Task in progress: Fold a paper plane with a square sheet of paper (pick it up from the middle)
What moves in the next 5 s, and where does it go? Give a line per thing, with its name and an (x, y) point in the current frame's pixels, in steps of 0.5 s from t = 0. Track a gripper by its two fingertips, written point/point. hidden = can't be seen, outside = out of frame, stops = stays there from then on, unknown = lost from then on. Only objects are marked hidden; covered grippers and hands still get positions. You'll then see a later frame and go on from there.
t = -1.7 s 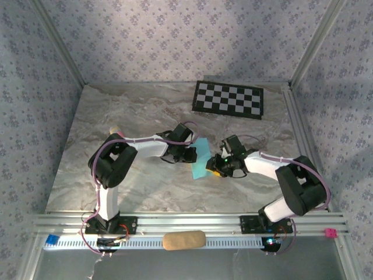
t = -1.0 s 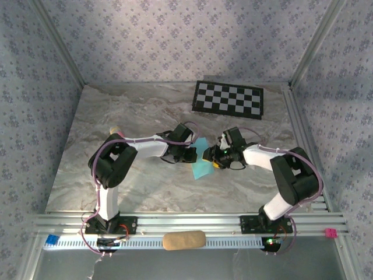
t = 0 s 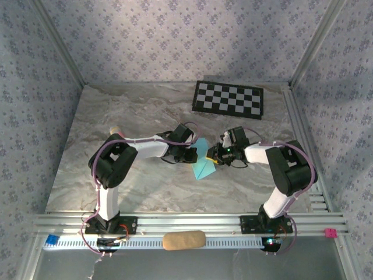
light blue paper sheet: (202, 157) (203, 156) (204, 154) (213, 150) (230, 146) (207, 150) (196, 154) (192, 156) stops
robot's left gripper: (195, 161)/(196, 161) (195, 160)/(196, 160) (184, 147)/(191, 147) (161, 145)/(171, 143) (148, 146)/(159, 143) (128, 150)/(139, 145) (127, 153)/(138, 148) (147, 156)/(158, 152) (170, 155)/(178, 151) (175, 156)/(184, 153) (179, 158)/(186, 155)
robot's right gripper: (206, 157)/(208, 158) (207, 157)/(208, 158) (210, 156)/(210, 156) (215, 149)/(216, 149) (230, 144)/(230, 144) (202, 150)/(202, 150) (183, 158)/(188, 156) (205, 153)/(208, 154) (203, 157)/(204, 157) stops

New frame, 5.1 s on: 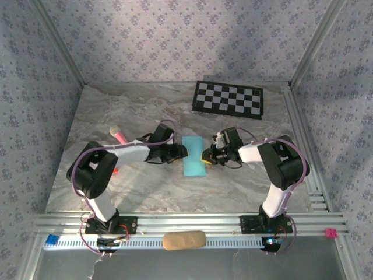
robot's right gripper: (201, 159)/(201, 159) (201, 159)/(201, 159) (201, 159)/(201, 159) (201, 159)/(201, 159) (201, 158)/(202, 159) (204, 153)/(210, 155) (192, 174)/(199, 167) (186, 180)/(193, 169) (184, 177)/(189, 169) (187, 173)/(189, 170) (189, 171)/(189, 171)

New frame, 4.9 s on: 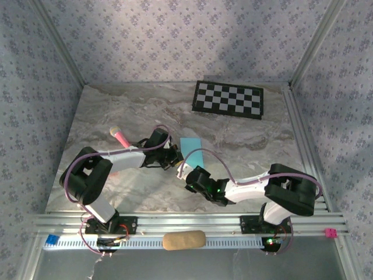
light blue paper sheet: (192, 157) (189, 160) (187, 163) stops
robot's left gripper: (183, 161)/(183, 160) (174, 157)/(179, 153) (181, 143)/(184, 142) (187, 152)/(188, 151) stops

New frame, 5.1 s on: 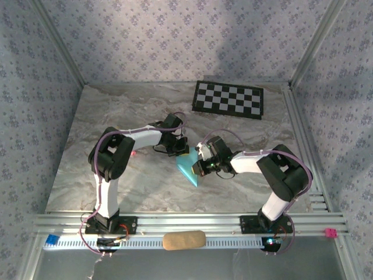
robot's left gripper: (187, 154)/(188, 154) (187, 154)/(188, 154) (181, 150)/(185, 149) (183, 161)/(183, 161) (188, 168)/(188, 168) (188, 170)/(188, 170) (189, 168)/(189, 168) (187, 172)/(188, 172) stops
robot's right gripper: (193, 170)/(193, 170) (193, 170)/(193, 170) (193, 170)/(193, 170) (193, 170)/(193, 170) (192, 170)/(193, 170) (192, 170)/(193, 170) (192, 170)/(193, 170) (192, 170)/(193, 170) (194, 167)/(198, 166) (190, 174)/(191, 174) (188, 178)/(188, 178)

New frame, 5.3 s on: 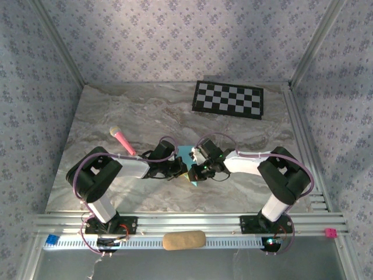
robot's left gripper: (187, 172)/(187, 171) (187, 172)/(187, 171) (187, 172)/(187, 171) (187, 172)/(187, 172) (187, 172)/(187, 171) (187, 172)/(187, 171) (188, 168)/(188, 168) (183, 168)/(183, 168) (175, 164)/(175, 164) (179, 161)/(180, 161) (182, 168)/(183, 168)
robot's right gripper: (189, 179)/(189, 179) (192, 182)/(192, 182) (190, 183)/(190, 183) (195, 187)/(195, 187) (192, 178)/(192, 178) stops

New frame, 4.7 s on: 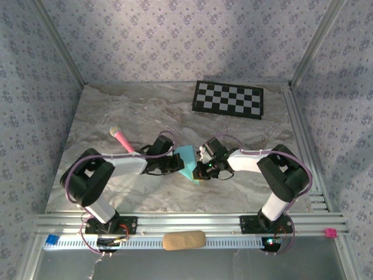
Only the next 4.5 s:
robot's left gripper: (183, 167)/(184, 167) (182, 168)/(183, 168) (182, 168)/(182, 168) (182, 168)/(182, 168) (185, 165)/(185, 165) (184, 163)/(185, 163) (191, 163)/(193, 162) (191, 167)/(193, 166) (184, 163)/(187, 162) (176, 159)/(178, 158)

